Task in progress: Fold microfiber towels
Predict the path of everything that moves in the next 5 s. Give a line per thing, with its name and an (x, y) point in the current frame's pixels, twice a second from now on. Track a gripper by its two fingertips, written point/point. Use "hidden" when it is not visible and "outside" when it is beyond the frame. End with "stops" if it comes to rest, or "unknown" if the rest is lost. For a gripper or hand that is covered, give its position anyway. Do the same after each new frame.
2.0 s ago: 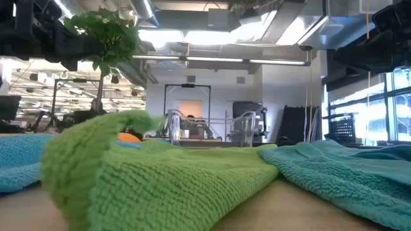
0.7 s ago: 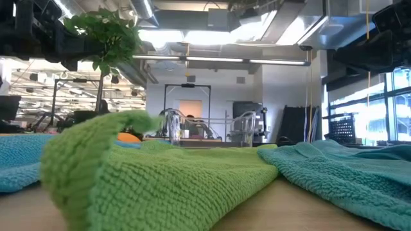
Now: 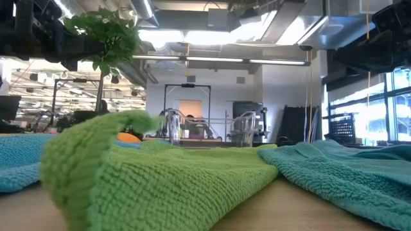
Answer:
green microfiber towel: (149, 176) (149, 176) (149, 176) (149, 176) (149, 176) (149, 176) (149, 176) (150, 176) (150, 174) (151, 169) (155, 163)
robot's left gripper: (106, 47)/(106, 47) (106, 40)/(106, 40) (105, 27)/(105, 27) (136, 55)/(135, 53) (131, 105)/(129, 104) (116, 131)/(115, 128) (111, 147)/(110, 144) (112, 151)/(111, 145) (138, 129)/(138, 128) (193, 97)/(193, 97) (228, 67)/(228, 67)
robot's right gripper: (336, 56)/(334, 57) (336, 55)/(334, 56) (330, 38)/(328, 40) (327, 51)/(319, 62) (326, 54)/(316, 67) (327, 52)/(315, 65) (323, 66)/(310, 77) (323, 71)/(310, 81) (323, 69)/(309, 79) (321, 56)/(308, 69) (299, 38)/(284, 47)

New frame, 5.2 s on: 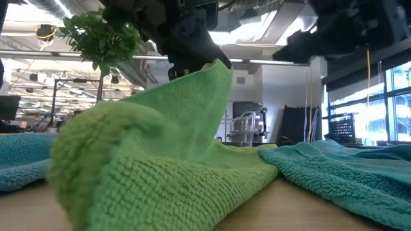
green microfiber towel: (157, 160) (159, 155) (160, 154) (162, 153) (172, 160) (229, 170) (261, 171) (256, 170) (250, 171) stops
robot's left gripper: (230, 70)/(230, 70) (240, 49)/(240, 49) (241, 49)/(241, 49) (233, 49)/(233, 47) (178, 108)/(178, 107) (148, 159)/(148, 160) (130, 157)/(130, 159) (129, 141)/(128, 142) (172, 90)/(173, 89) (184, 65)/(185, 63) (234, 60)/(236, 57)
robot's right gripper: (288, 54)/(271, 60) (265, 40)/(239, 49) (252, 55)/(234, 60) (246, 61)/(245, 61) (320, 108)/(318, 108) (408, 95)/(405, 96) outside outside outside outside outside

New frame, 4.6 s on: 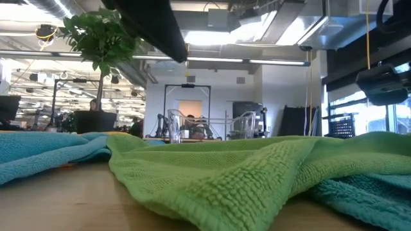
green microfiber towel: (247, 172) (247, 172) (247, 172) (247, 172) (247, 172) (247, 172) (253, 168) (254, 164) stops
robot's left gripper: (188, 61)/(189, 59) (241, 55)/(243, 52) (228, 66)/(230, 63) (222, 74)/(223, 71) (223, 73)/(225, 70) (220, 69)/(222, 67) (224, 60)/(226, 56) (226, 56)/(232, 47) (265, 112)/(288, 94) (282, 90)/(309, 72) (281, 94)/(303, 84)
robot's right gripper: outside outside outside outside outside outside outside (346, 42)/(344, 42) (331, 44)/(330, 43) (324, 53)/(323, 52) (326, 54)/(325, 54)

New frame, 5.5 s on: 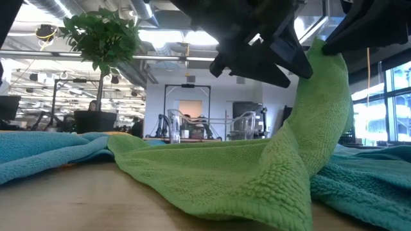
green microfiber towel: (256, 164) (256, 164) (257, 163) (258, 161) (259, 164) (262, 163) (249, 171) (239, 176) stops
robot's left gripper: (290, 84)/(310, 76) (297, 82)/(318, 71) (297, 112)/(317, 106) (309, 108)/(316, 105) (319, 83)/(319, 83) (318, 69)/(318, 69) (322, 88)/(322, 88) outside (399, 192)/(400, 192) (383, 195)/(383, 195) (380, 196)/(380, 196)
robot's right gripper: (325, 51)/(324, 51) (326, 51)/(325, 51) (325, 50)/(325, 50) (324, 50)/(324, 49) (330, 61)/(330, 60) (348, 70)/(332, 62) (390, 71)/(350, 71) (378, 108)/(342, 108) (398, 144)/(351, 141) outside outside/(393, 132)

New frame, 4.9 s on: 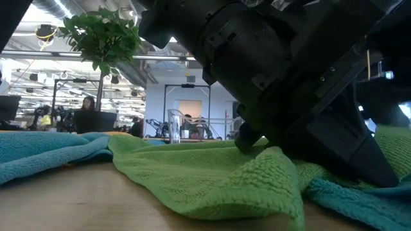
green microfiber towel: (241, 176) (242, 175) (243, 175) (245, 174) (247, 171) (256, 168) (259, 168) (261, 168) (263, 168) (263, 168) (257, 168)
robot's left gripper: (380, 196)/(380, 196) (376, 195)/(376, 195) (375, 196)/(375, 196) (375, 196)/(375, 196) (356, 177)/(356, 177) (247, 75)/(247, 75) (298, 69)/(298, 69) (331, 59)/(331, 59) (375, 90)/(400, 82) (292, 124)/(343, 115) (257, 168)/(291, 180)
robot's right gripper: outside/(397, 151) outside outside outside/(402, 144) outside outside outside outside stops

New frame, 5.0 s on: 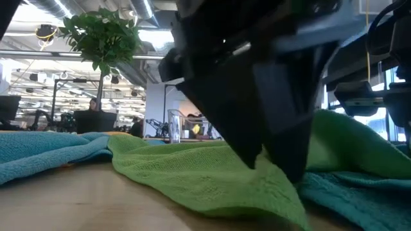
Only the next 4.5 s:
green microfiber towel: (257, 168) (247, 165) (236, 162) (234, 163) (233, 164) (232, 165) (231, 165) (229, 158) (222, 115) (220, 83)
robot's left gripper: (257, 168)/(291, 180) (150, 169)/(158, 189) (94, 147)/(85, 165) (145, 66)/(134, 68) (153, 139)/(134, 185) (140, 146)/(118, 193) (140, 151)/(126, 183) (144, 165)/(142, 169) (161, 54)/(161, 54) outside
robot's right gripper: outside outside outside outside outside outside outside outside outside (325, 13)/(324, 13)

